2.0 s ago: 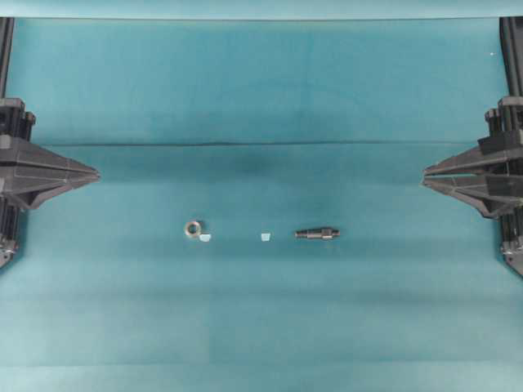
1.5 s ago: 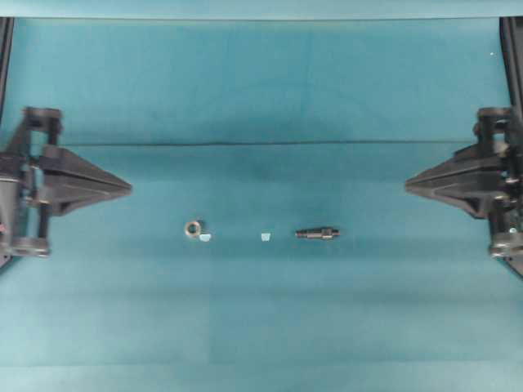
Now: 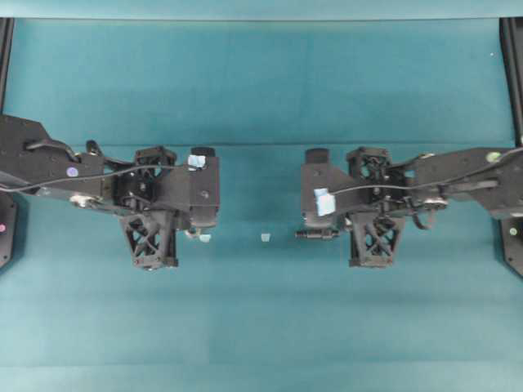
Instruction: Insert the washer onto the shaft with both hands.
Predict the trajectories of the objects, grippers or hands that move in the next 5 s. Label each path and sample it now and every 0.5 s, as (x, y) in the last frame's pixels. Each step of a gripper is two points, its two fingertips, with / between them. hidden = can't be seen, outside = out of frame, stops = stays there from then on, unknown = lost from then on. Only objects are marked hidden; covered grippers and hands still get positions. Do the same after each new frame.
robot's left gripper: (199, 222)/(199, 223) (202, 224)/(202, 225) (200, 204)/(201, 252) (198, 207)/(199, 253) (199, 210)/(200, 255) (199, 210)/(200, 255) (202, 211)/(203, 255) (202, 210)/(203, 255) (202, 210)/(203, 255) (202, 210)/(203, 255) (202, 229)/(202, 247)
robot's right gripper: (338, 222)/(338, 222) (326, 224)/(325, 219) (327, 250)/(323, 196) (332, 254)/(328, 201) (339, 261)/(336, 209) (335, 262)/(331, 211) (334, 262)/(331, 211) (328, 262)/(325, 211) (328, 261)/(327, 210) (329, 261)/(328, 211) (328, 246)/(328, 224)

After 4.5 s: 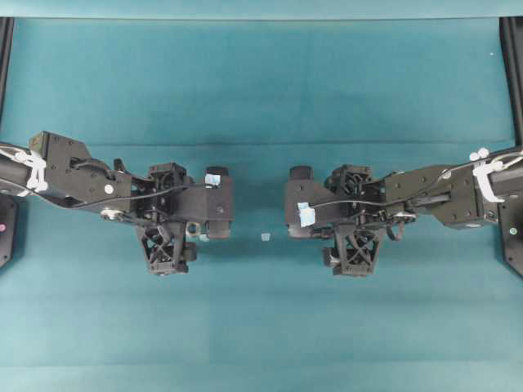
silver metal washer: (193, 229) (193, 229) (193, 230) (194, 230) (194, 230) hidden hidden (226, 232) (235, 233) (243, 238) (254, 238)
dark metal shaft: (317, 234) (317, 234) (316, 234) (316, 234) (316, 234) (315, 231) (313, 231) (310, 236) (305, 245) (300, 250) (299, 253)
robot's left gripper: (202, 210)/(203, 255) (202, 229)/(202, 247) (203, 230)/(203, 247) (203, 230)/(203, 247) (203, 230)/(203, 247) (207, 226)/(206, 243) (219, 218)/(219, 237) (231, 222)/(231, 241) (241, 224)/(240, 243) (249, 228)/(249, 248) (261, 229)/(261, 248)
robot's right gripper: (329, 261)/(328, 211) (328, 246)/(328, 224) (328, 236)/(328, 232) (329, 236)/(329, 232) (328, 236)/(328, 232) (327, 229)/(327, 225) (319, 235)/(319, 230) (319, 241)/(320, 236) (315, 253)/(315, 249) (312, 256)/(312, 251) (310, 259)/(310, 255)

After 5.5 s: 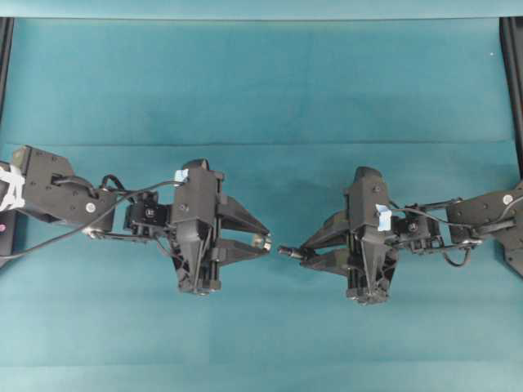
silver metal washer: (262, 242) (269, 244) (270, 245) (273, 246) (280, 250) (287, 253) (289, 253) (290, 253) stops
robot's left gripper: (268, 232)/(268, 251) (276, 233)/(276, 253) (277, 236)/(277, 255) (280, 236)/(280, 255) (283, 241)/(282, 260) (292, 242)/(292, 262) (295, 243)/(295, 263) (296, 244)/(296, 263) (297, 243)/(297, 263) (299, 229)/(299, 277) (298, 233)/(297, 277)
robot's right gripper: (308, 259)/(308, 255) (306, 259)/(306, 255) (305, 259)/(305, 254) (305, 259)/(305, 254) (304, 259)/(304, 255) (302, 261)/(301, 257) (300, 260)/(300, 256) (295, 258)/(295, 253) (295, 258)/(295, 253) (296, 259)/(296, 254) (300, 260)/(300, 256)

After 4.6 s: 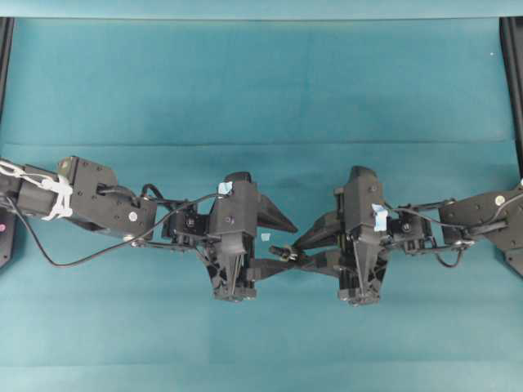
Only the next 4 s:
robot's left gripper: (299, 230)/(299, 275) (296, 233)/(295, 277) (266, 227)/(264, 271) (230, 221)/(228, 266) (217, 219)/(214, 264) (213, 219)/(210, 263) stops

